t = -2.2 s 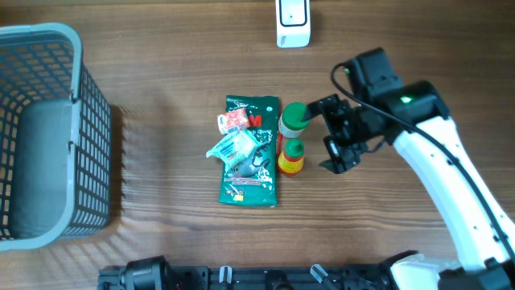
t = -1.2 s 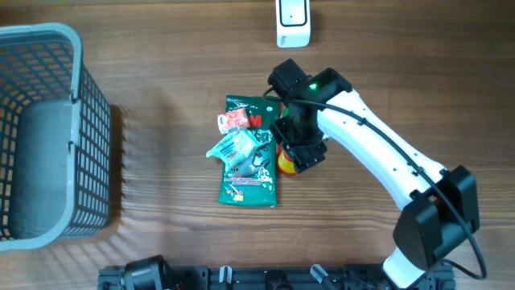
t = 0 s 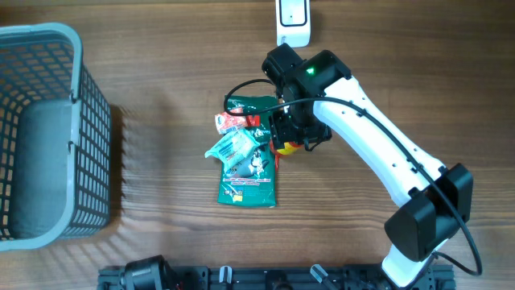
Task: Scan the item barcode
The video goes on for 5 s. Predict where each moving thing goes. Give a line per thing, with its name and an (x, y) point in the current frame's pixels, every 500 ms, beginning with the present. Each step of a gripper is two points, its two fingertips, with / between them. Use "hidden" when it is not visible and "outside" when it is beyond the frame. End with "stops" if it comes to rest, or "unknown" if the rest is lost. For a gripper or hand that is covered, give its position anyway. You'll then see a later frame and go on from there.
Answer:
red sauce bottle with yellow label and green cap: (291, 139) (291, 138) (284, 135) (330, 145) (339, 147) (339, 147) (341, 151) (341, 151) (343, 153) (356, 162) (358, 167)
robot's left gripper: outside outside outside outside outside outside outside outside outside outside outside/(33, 220)
robot's right gripper: (280, 145)/(308, 140) (277, 143)/(308, 139) (289, 138)/(293, 138) (299, 136)/(299, 136) (305, 126)/(338, 153) (325, 128)/(331, 163) (337, 134)/(339, 164) (335, 143)/(340, 164) (331, 148)/(346, 161) (346, 164)/(370, 173) (353, 151)/(389, 172)

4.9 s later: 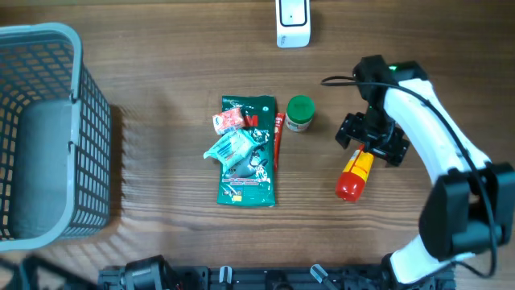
red sauce bottle with yellow label and green cap: (358, 167) (358, 167) (355, 168) (314, 155) (295, 172) (298, 172) (301, 172) (305, 171) (308, 171) (315, 169) (320, 168)
small jar with green lid: (299, 114) (299, 114) (299, 114) (297, 113) (287, 111) stops
robot's left gripper: outside/(23, 248) (28, 183)/(61, 172) (46, 182)/(76, 164) (77, 193)/(104, 168) (98, 216)/(124, 186) (105, 228)/(131, 196) stops
robot's right gripper: (349, 149)/(386, 166) (336, 158)/(370, 178) (342, 174)/(360, 184) (304, 165)/(323, 166) (289, 184)/(309, 182) (290, 162)/(323, 162) (300, 158)/(300, 158) (290, 177)/(290, 177) (301, 178)/(301, 178) (315, 165)/(315, 165) (307, 165)/(344, 157)

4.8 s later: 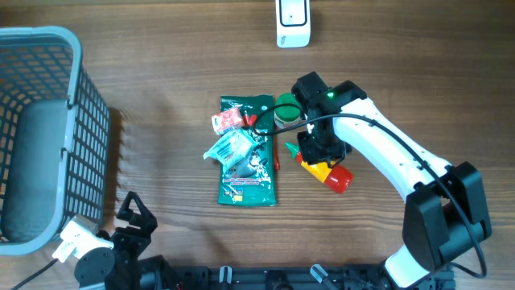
robot's right gripper: (312, 161)/(325, 158) (317, 153)/(361, 145) (311, 165)/(350, 157) (307, 166)/(344, 157) (284, 147)/(317, 132) (285, 153)/(308, 140) (293, 153)/(309, 144) (303, 149)/(318, 147) (318, 148)/(335, 151) (312, 148)/(341, 154) (311, 149)/(346, 158)

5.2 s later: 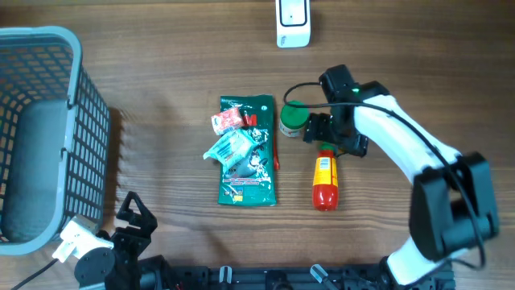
red sauce bottle with yellow label and green cap: (325, 175) (325, 175) (325, 175) (324, 172) (324, 162) (344, 139) (370, 140) stops
robot's right gripper: (311, 138)/(347, 149) (315, 125)/(352, 136) (313, 142)/(340, 148) (318, 149)/(332, 152) (316, 134)/(328, 137) (352, 110)/(368, 114) (380, 113)/(396, 121) (382, 113)/(395, 122) (381, 120)/(393, 130) (356, 123)/(387, 142) (361, 115)/(393, 147)

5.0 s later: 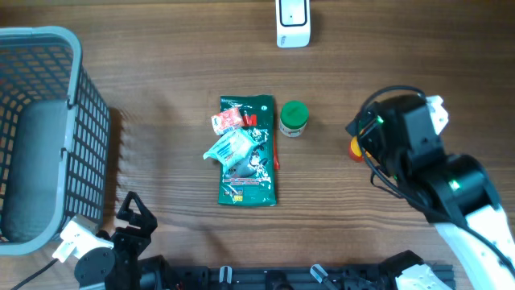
red sauce bottle with yellow label and green cap: (367, 143) (367, 143) (367, 143) (367, 143) (367, 143) (367, 143) (366, 142) (364, 141) (360, 143) (347, 148) (336, 153)
robot's right gripper: (361, 115)/(392, 148) (347, 119)/(374, 153) (353, 104)/(380, 140) (374, 102)/(403, 135) (367, 120)/(396, 146) (357, 122)/(385, 148) (359, 122)/(383, 145) (363, 126)/(376, 137) (361, 130)/(374, 140) (348, 138)/(363, 148) (341, 138)/(355, 148)

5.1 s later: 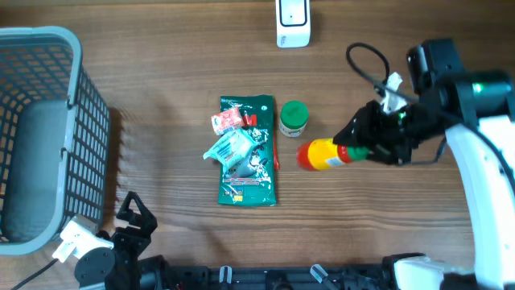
red sauce bottle with yellow label and green cap: (334, 154) (328, 156) (344, 113) (354, 81) (354, 66) (354, 55) hidden (349, 31) (340, 34) (389, 87) hidden
robot's right gripper: (336, 144)/(350, 153) (327, 158)/(342, 167) (348, 104)/(363, 115) (352, 57)/(365, 70) (356, 44)/(369, 57) (367, 35)/(380, 48) outside (332, 2)/(346, 9) outside/(350, 2) (371, 65)/(394, 68) (332, 105)/(349, 113)

